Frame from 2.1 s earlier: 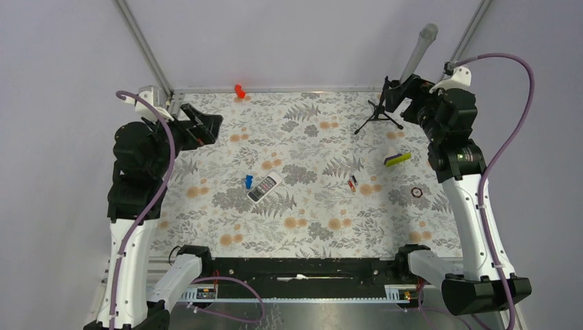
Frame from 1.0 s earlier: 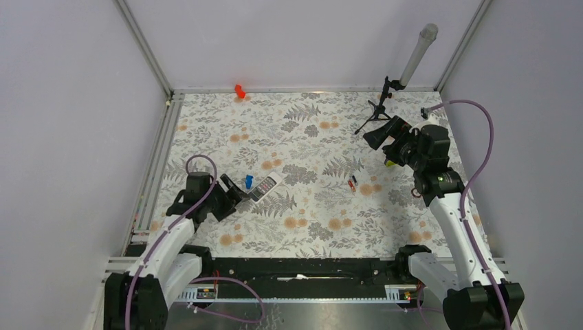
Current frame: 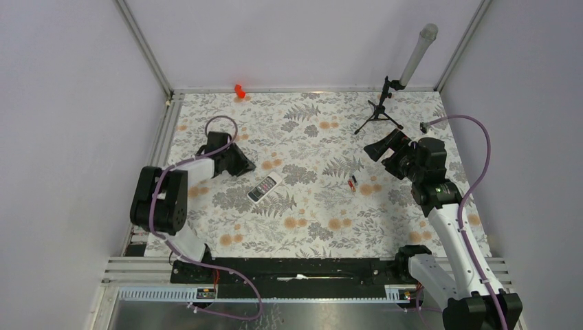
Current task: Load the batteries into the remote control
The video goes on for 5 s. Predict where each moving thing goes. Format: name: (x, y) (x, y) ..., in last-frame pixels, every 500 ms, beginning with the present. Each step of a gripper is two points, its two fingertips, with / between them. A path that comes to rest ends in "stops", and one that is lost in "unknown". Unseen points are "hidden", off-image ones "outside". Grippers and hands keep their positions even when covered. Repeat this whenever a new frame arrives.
white remote control: (264, 187) (264, 187) (264, 187) (270, 189) (271, 189) (297, 179) (321, 180) (317, 180) (314, 180) (313, 181) (311, 183)
robot's left gripper: (251, 168)/(254, 165) (246, 158)/(261, 148) (251, 184)/(271, 176) (257, 196)/(279, 195) (260, 195)/(274, 197) (286, 181)/(299, 186) (314, 182)/(320, 187) (310, 186)/(313, 185) (309, 187)/(308, 185) (308, 188)/(306, 186) (308, 178)/(304, 175)
robot's right gripper: (366, 147)/(383, 160) (366, 153)/(383, 166) (365, 158)/(381, 171) (363, 164)/(379, 177) (362, 165)/(378, 178) (352, 162)/(367, 170) (343, 148)/(349, 133) (329, 178)/(323, 153) (323, 187)/(314, 170) (321, 182)/(315, 172) (317, 173)/(316, 171)

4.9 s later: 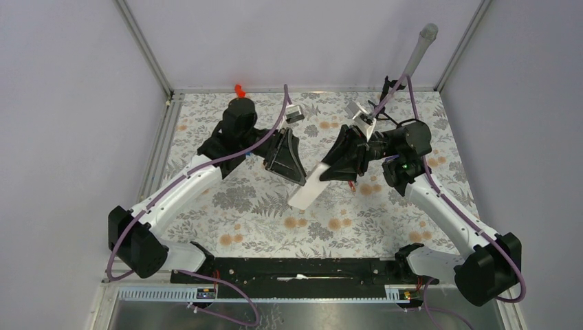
white remote control: (312, 185) (303, 170) (303, 151) (300, 134) (302, 133) (300, 137) (297, 143) (295, 146) (292, 143) (287, 139) (283, 139)
white battery cover: (325, 169) (315, 153) (318, 138) (319, 125) (322, 125) (320, 133) (317, 142) (316, 146) (316, 142) (317, 138) (321, 137)
robot's left gripper: (309, 183)/(306, 181) (292, 145)/(293, 137) (284, 153)/(293, 148) (293, 144)/(295, 135) (299, 139)/(299, 136) (301, 147)/(301, 146) (292, 149)/(293, 148) (291, 150)/(291, 149) (289, 148)/(289, 147) (282, 140)/(282, 138) (281, 139)/(281, 137)
robot's right gripper: (319, 177)/(315, 169) (308, 147)/(308, 147) (316, 130)/(317, 131) (318, 115)/(318, 117) (321, 117)/(321, 118) (307, 140)/(310, 139) (309, 142)/(310, 142) (309, 142)/(310, 142) (310, 141)/(310, 141) (317, 132)/(318, 132) (318, 130)/(318, 131)

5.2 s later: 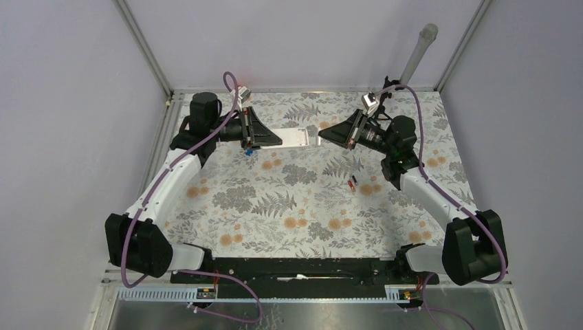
white remote control: (281, 139) (272, 148) (261, 154) (258, 155) (257, 155) (257, 155) (264, 154) (275, 154) (279, 149) (281, 143) (273, 141)
white battery cover: (322, 136) (323, 158) (309, 187) (311, 192) (314, 194) stops
robot's left gripper: (281, 142)/(282, 141) (274, 152)/(276, 151) (264, 158)/(267, 157) (260, 158)/(263, 157) (260, 158)/(263, 157) (260, 158)/(262, 157) (264, 156)/(266, 156) (275, 159)/(275, 161) (278, 150)/(277, 152) (278, 143)/(278, 144) (278, 144)/(279, 145)
robot's right gripper: (318, 132)/(318, 132) (319, 153)/(319, 153) (305, 184)/(305, 184) (301, 187)/(301, 187) (311, 187)/(312, 188) (317, 181)/(324, 187) (313, 159)/(322, 158) (298, 156)/(299, 151) (297, 144)/(297, 143) stops

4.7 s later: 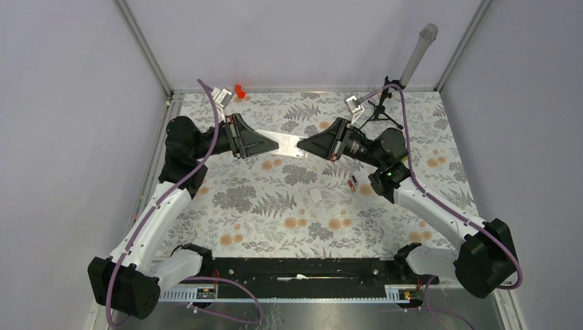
white remote control: (281, 143) (269, 140) (248, 137) (245, 137) (245, 137) (247, 135) (265, 128) (280, 126) (285, 125) stops
red and orange battery: (351, 185) (351, 185) (351, 185) hidden (351, 185) (346, 182) (331, 138) (311, 123) stops
robot's left gripper: (278, 143)/(279, 143) (273, 140)/(275, 141) (249, 136)/(252, 136) (248, 136)/(251, 136) (248, 136)/(251, 136) (249, 136)/(252, 135) (265, 129)/(267, 128) (285, 126)/(286, 125) (287, 125)/(287, 124) stops
robot's right gripper: (297, 143)/(297, 142) (301, 146)/(311, 144) (337, 173)/(348, 173) (346, 187)/(356, 186) (345, 184)/(351, 183) (347, 182)/(348, 182) (329, 126)/(331, 126) (307, 113)/(308, 113) stops

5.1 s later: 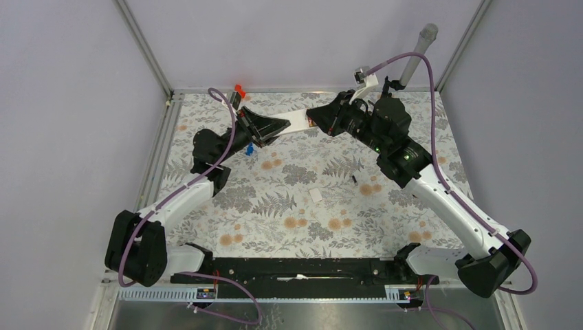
robot's right gripper: (308, 111)/(309, 110) (306, 110)/(310, 109) (309, 109)/(311, 108) (309, 108)/(312, 107) (310, 105)/(318, 105) (311, 107)/(331, 113) (300, 109)/(309, 125) (301, 100)/(304, 118) (300, 103)/(301, 118) stops

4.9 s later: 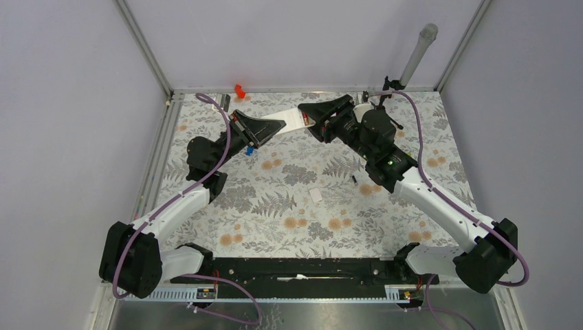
white remote control: (286, 121) (288, 120) (289, 119) (290, 118) (288, 115) (287, 118) (288, 120) (285, 121) (281, 123) (279, 133) (276, 134)
red and orange battery: (305, 117) (306, 115) (308, 114) (308, 113) (306, 111) (305, 113) (307, 116) (304, 118) (300, 121) (298, 134) (295, 136)
robot's left gripper: (285, 122)/(285, 121) (285, 119)/(285, 118) (287, 118)/(285, 116) (288, 118)/(286, 115) (285, 117)/(284, 114) (285, 119)/(284, 117) (286, 121)/(285, 119) (286, 120)/(286, 117) (280, 124)/(281, 123) (278, 132)/(279, 133) (275, 134)/(276, 135)
robot's right gripper: (300, 104)/(301, 114) (300, 102)/(300, 110) (301, 101)/(301, 108) (302, 103)/(302, 108) (302, 100)/(303, 115) (303, 101)/(306, 115) (305, 107)/(306, 111) (305, 107)/(306, 110) (317, 96)/(323, 109) (332, 137)/(355, 140) (346, 171)/(364, 170)

